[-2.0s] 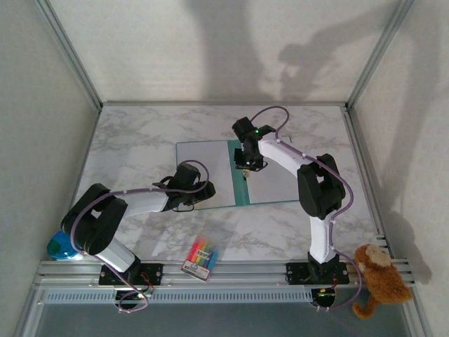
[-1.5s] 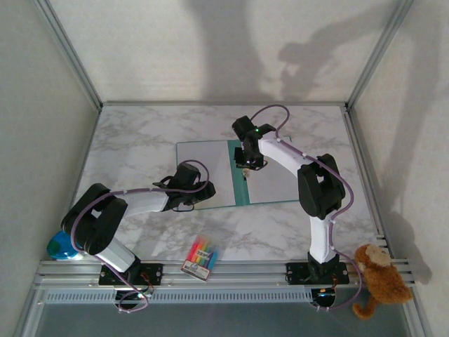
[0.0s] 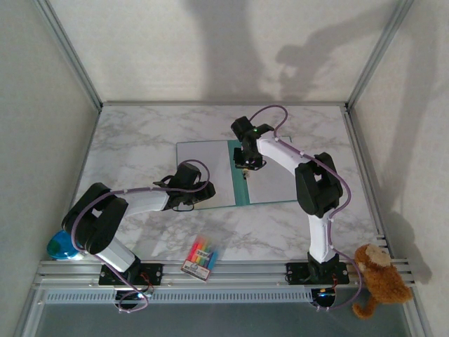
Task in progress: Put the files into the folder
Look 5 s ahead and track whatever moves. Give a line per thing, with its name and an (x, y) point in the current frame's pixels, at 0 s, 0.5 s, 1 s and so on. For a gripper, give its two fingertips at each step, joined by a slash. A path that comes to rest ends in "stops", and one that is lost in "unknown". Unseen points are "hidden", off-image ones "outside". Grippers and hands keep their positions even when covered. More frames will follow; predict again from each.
robot's right gripper: (241, 167)/(245, 168) (241, 168)/(246, 168) (242, 167)/(246, 168) (243, 167)/(246, 167) (244, 168)/(245, 168) (246, 170)/(246, 170) (247, 173)/(247, 173) (248, 175)/(248, 175) stops

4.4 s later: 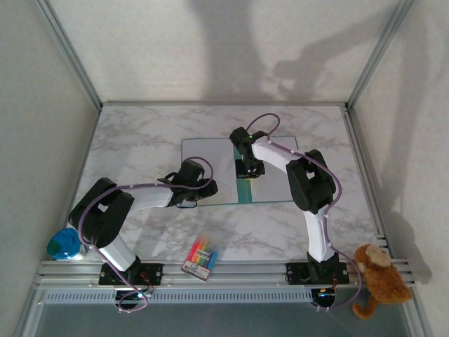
robot's left gripper: (203, 192)/(214, 189) (203, 192)/(214, 189) (203, 192)/(214, 189) (203, 192)/(214, 189) (203, 192)/(214, 188) (203, 192)/(214, 188) (202, 187)/(214, 183) (201, 183)/(216, 178) (174, 169)/(196, 159) (163, 190)/(181, 180) (172, 192)/(185, 184)
robot's right gripper: (249, 178)/(249, 178) (249, 178)/(249, 178) (248, 177)/(248, 177) (249, 176)/(249, 176) (247, 170)/(247, 170) (247, 145)/(255, 145) (271, 150)/(284, 152) (275, 155)/(289, 157) (269, 159)/(282, 162) (266, 161)/(280, 165) (266, 163)/(279, 166)

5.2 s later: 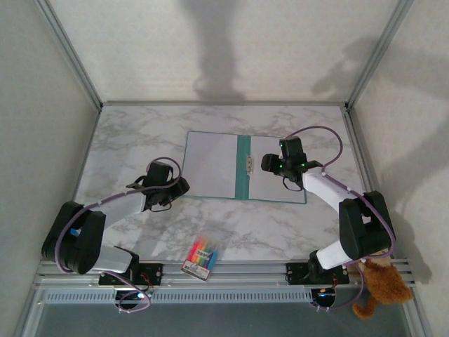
teal clip folder: (243, 166) (243, 166) (243, 166) (243, 166) (243, 166) (242, 167) (228, 157) (205, 150) (189, 152) (196, 155) (201, 156)
robot's left gripper: (173, 195)/(185, 187) (176, 195)/(184, 189) (178, 194)/(184, 189) (179, 193)/(184, 188) (182, 191)/(185, 187) (184, 190)/(185, 189) (174, 177)/(175, 177) (156, 161)/(157, 160) (142, 152)/(143, 152) (160, 153)/(161, 153) (186, 157)/(187, 157)

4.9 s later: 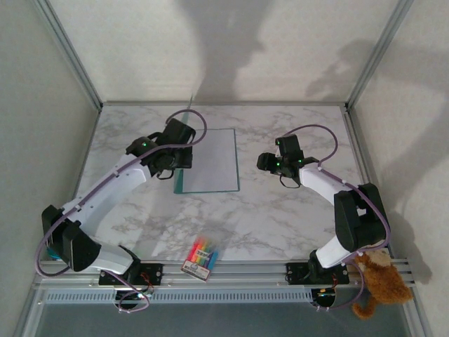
robot's left gripper: (181, 156)/(182, 156) (200, 162)/(202, 162) (213, 167)/(219, 168) (230, 167)/(243, 169) (244, 163)/(261, 166) (213, 147)/(238, 146) (109, 157)/(133, 143) (101, 175)/(122, 160) (107, 169)/(130, 157) (111, 169)/(134, 159) (112, 167)/(135, 157)
robot's right gripper: (261, 163)/(274, 166) (261, 164)/(274, 167) (261, 164)/(274, 167) (262, 162)/(275, 165) (263, 161)/(276, 165) (271, 159)/(289, 164) (305, 159)/(329, 169) (309, 165)/(332, 173) (295, 164)/(318, 166) stops

